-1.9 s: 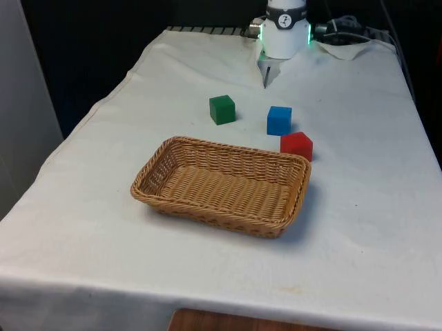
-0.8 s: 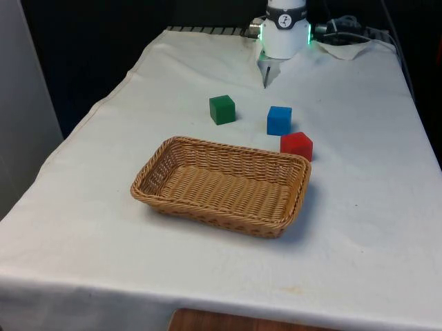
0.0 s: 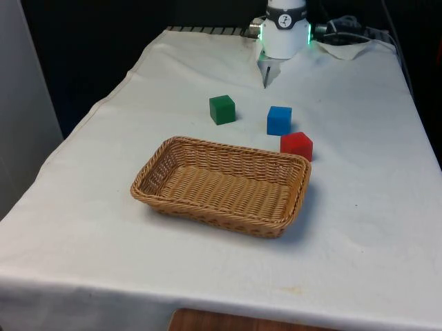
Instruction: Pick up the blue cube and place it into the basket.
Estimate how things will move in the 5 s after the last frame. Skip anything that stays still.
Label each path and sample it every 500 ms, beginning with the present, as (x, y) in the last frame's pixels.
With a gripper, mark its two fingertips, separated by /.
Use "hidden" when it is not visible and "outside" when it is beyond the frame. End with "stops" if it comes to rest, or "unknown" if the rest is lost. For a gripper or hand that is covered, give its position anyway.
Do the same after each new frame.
black two-finger gripper: outside (256, 8)/(305, 8) (250, 27)/(299, 29) (247, 31)/(294, 34) (247, 36)/(294, 39) (248, 51)/(293, 55) (249, 68)/(293, 71) (250, 84)/(294, 88) (251, 95)/(294, 98) (251, 103)/(294, 105) (251, 109)/(294, 111)

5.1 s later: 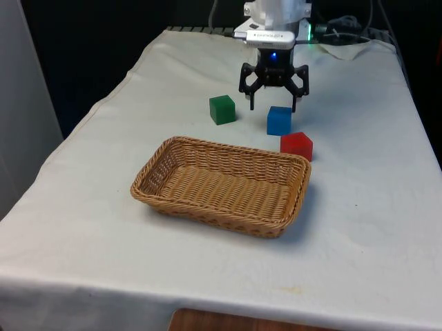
blue cube: (279, 121) (279, 121) (279, 121) (278, 120) (277, 119) (278, 102) (281, 80) (283, 58) (285, 45) (283, 54) (277, 71)
black two-finger gripper: (251, 110)/(294, 112) (256, 115)/(297, 116) (256, 122)/(298, 123) (258, 126)/(295, 126) (262, 126)/(290, 126) (265, 112)/(291, 111) (267, 91)/(295, 89) (270, 70)/(298, 67) (271, 58)/(300, 54) (269, 66)/(300, 63) (263, 84)/(294, 81)

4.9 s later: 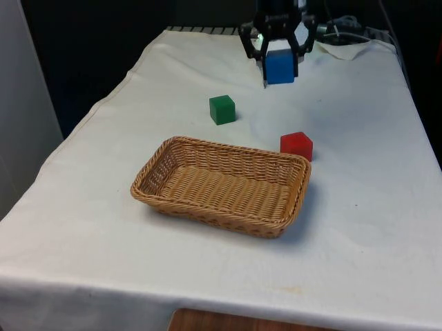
blue cube: (280, 66) (268, 89) (255, 112) (241, 132) (233, 149) (233, 163) (232, 177) (233, 183) stops
black two-finger gripper: (265, 79)/(296, 77) (253, 102)/(285, 100) (239, 124)/(272, 123) (225, 144)/(259, 144) (217, 160)/(250, 162) (217, 174)/(249, 175) (216, 188)/(248, 190) (211, 190)/(254, 194) (206, 174)/(258, 179) (203, 151)/(257, 154) (200, 128)/(256, 130)

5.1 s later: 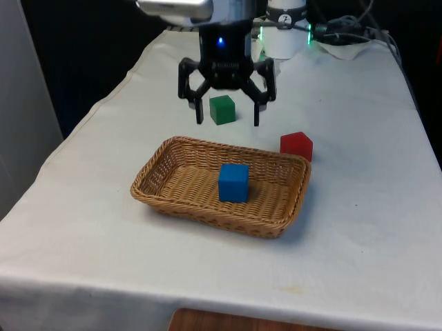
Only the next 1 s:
black two-finger gripper: (200, 123)/(256, 126) (199, 85)/(258, 87) (200, 46)/(259, 47)

